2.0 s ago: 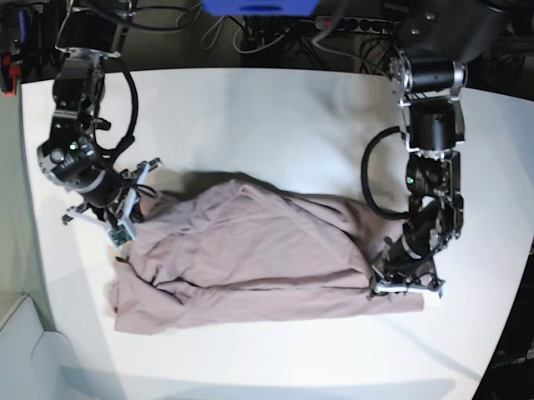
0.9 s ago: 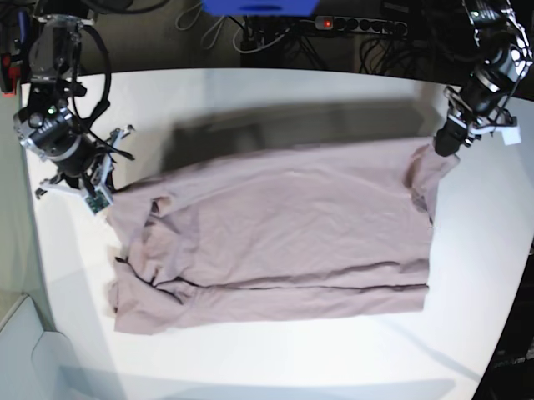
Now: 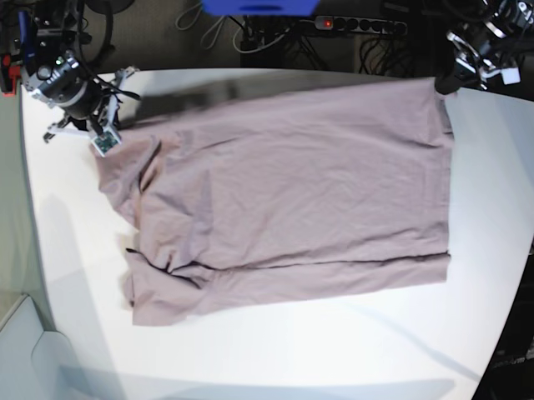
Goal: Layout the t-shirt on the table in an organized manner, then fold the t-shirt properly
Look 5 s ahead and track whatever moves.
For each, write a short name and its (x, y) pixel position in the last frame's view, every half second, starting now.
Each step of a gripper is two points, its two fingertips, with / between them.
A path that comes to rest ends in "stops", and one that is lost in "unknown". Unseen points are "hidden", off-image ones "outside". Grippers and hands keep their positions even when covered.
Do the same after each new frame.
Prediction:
mauve t-shirt: (280, 196) (280, 193) (279, 191) (279, 190) (280, 189) (283, 186) (292, 181) (293, 180) (298, 178) stops
robot's left gripper: (445, 92)/(445, 93) (446, 79)/(449, 100) (468, 116)/(473, 137) (388, 173)/(388, 195) (405, 163)/(405, 187) (432, 157)/(428, 180) (455, 196)/(456, 218) (412, 183)/(412, 184) (444, 181)/(444, 181) stops
robot's right gripper: (116, 128)/(115, 129) (119, 111)/(103, 123) (70, 150)/(52, 159) (115, 161)/(112, 162) (106, 114)/(105, 115) (108, 120)/(107, 120) (121, 144)/(120, 144) (132, 186)/(131, 186) (135, 150)/(135, 151) (132, 109)/(131, 109) (131, 211)/(130, 212)

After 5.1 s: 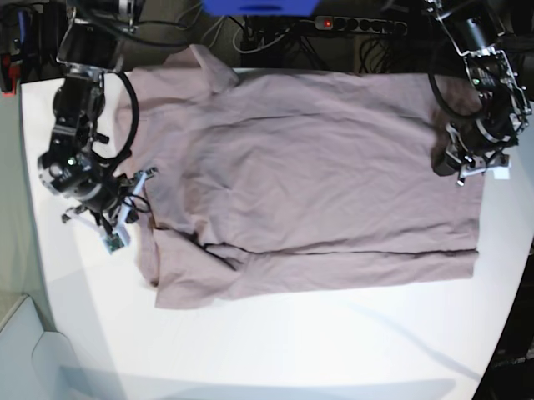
mauve t-shirt: (300, 177) (300, 177) (282, 175) (278, 172) (278, 172) (278, 172) (277, 172) (274, 176) stops
robot's left gripper: (440, 175)/(440, 176) (440, 173)/(440, 173) (440, 177)/(440, 177) (436, 184)/(436, 184) (445, 197)/(445, 197) (451, 224)/(451, 224) (457, 227)/(457, 227) (448, 186)/(448, 186) (446, 164)/(446, 164) (446, 157)/(446, 158) (451, 178)/(451, 178)
robot's right gripper: (136, 217)/(135, 218) (151, 219)/(151, 219) (99, 181)/(99, 181) (102, 167)/(101, 168) (126, 205)/(106, 215) (151, 202)/(130, 212) (144, 220)/(143, 220) (143, 323)/(141, 323) (190, 358)/(189, 359) (195, 358)/(176, 364) (181, 275)/(156, 287)

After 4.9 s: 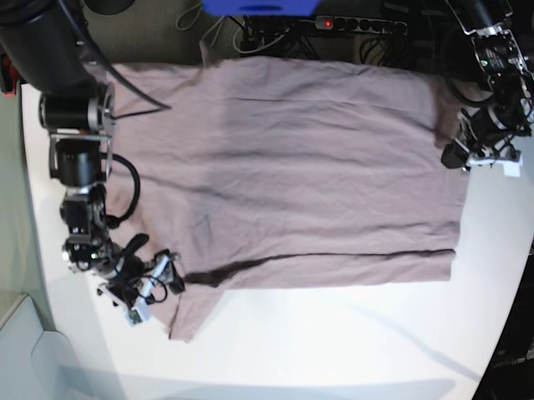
mauve t-shirt: (272, 179) (272, 179) (272, 177) (271, 168) stops
robot's left gripper: (448, 167)/(448, 167) (428, 204)/(428, 204) (412, 197)/(412, 197) (424, 156)/(424, 156) (468, 182)/(468, 182) (494, 190)/(480, 210) (478, 208)/(450, 224) (477, 209)/(450, 222) (466, 211)/(441, 223) (468, 217)/(442, 230) (459, 220)/(450, 224)
robot's right gripper: (183, 294)/(158, 304) (186, 216)/(176, 223) (164, 188)/(163, 188) (164, 159)/(164, 159) stops

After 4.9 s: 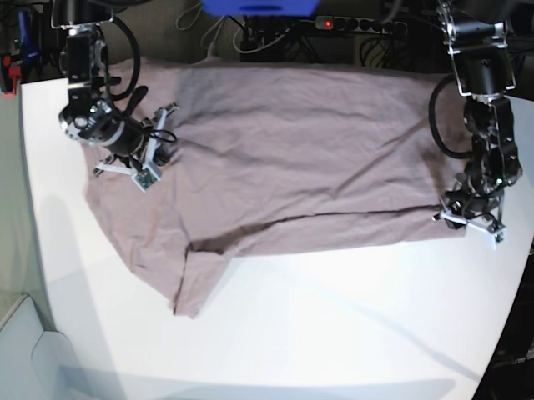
robot's left gripper: (461, 219)/(448, 225) (454, 214)/(453, 214) (456, 251)/(456, 252) (469, 256)/(469, 256) (475, 278)/(475, 278) (476, 263)/(471, 271) (476, 242)/(465, 261) (434, 191)/(426, 199) (432, 194)/(424, 202) (432, 194)/(424, 201) (434, 188)/(426, 195)
robot's right gripper: (167, 160)/(166, 160) (167, 159)/(166, 159) (167, 159)/(166, 159) (166, 159)/(166, 159) (166, 159)/(166, 159) (175, 178)/(175, 178) (175, 176)/(174, 177) (175, 177)/(174, 177) (229, 214)/(229, 214) (257, 233)/(256, 233) (180, 332)/(179, 333)

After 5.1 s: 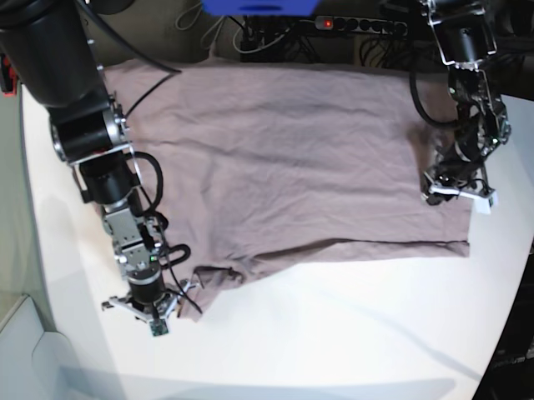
mauve t-shirt: (276, 169) (276, 168) (276, 168) (276, 168) (279, 170) (286, 173) (286, 174) (271, 172) (255, 170) stops
robot's left gripper: (435, 186)/(427, 192) (442, 213)/(431, 219) (380, 249)/(380, 249) (330, 234)/(330, 234) (320, 241)/(320, 241) (347, 249)/(347, 248) (385, 247)/(385, 246) (404, 244)/(404, 244) (424, 254)/(424, 254) (443, 276)/(442, 276) (387, 191)/(387, 191)
robot's right gripper: (165, 330)/(164, 330) (178, 292)/(177, 292) (199, 267)/(198, 267) (216, 208)/(215, 208) (213, 178)/(212, 178) (182, 182)/(181, 182) (175, 195)/(174, 195) (142, 204)/(141, 204) (131, 196)/(130, 196) (136, 187)/(135, 188) (170, 234)/(169, 234)

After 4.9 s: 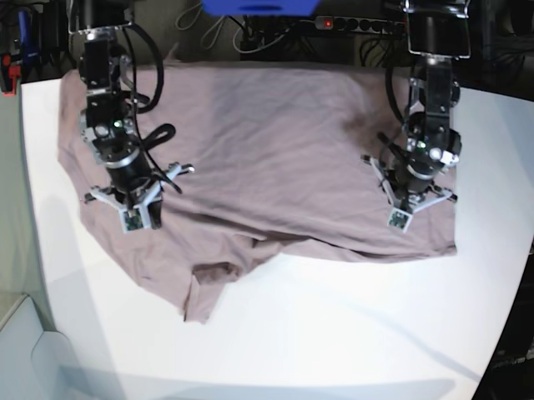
mauve t-shirt: (252, 168) (262, 170) (268, 175) (270, 181) (272, 181) (274, 182) (282, 187) (279, 187) (273, 187) (267, 188) (268, 188)
robot's left gripper: (392, 203)/(391, 203) (409, 184)/(409, 184) (416, 204)/(415, 204) (422, 248)/(422, 248) (419, 231)/(419, 231) (417, 190)/(417, 190) (416, 223)/(416, 223) (405, 203)/(404, 203) (448, 208)/(447, 208) (448, 223)/(448, 223) (447, 182)/(447, 182)
robot's right gripper: (159, 225)/(158, 225) (174, 236)/(173, 236) (154, 247)/(154, 247) (105, 273)/(105, 273) (108, 264)/(108, 264) (151, 237)/(151, 238) (122, 268)/(122, 268) (103, 294)/(103, 294) (130, 266)/(129, 266) (86, 268)/(85, 268) (111, 247)/(110, 247)

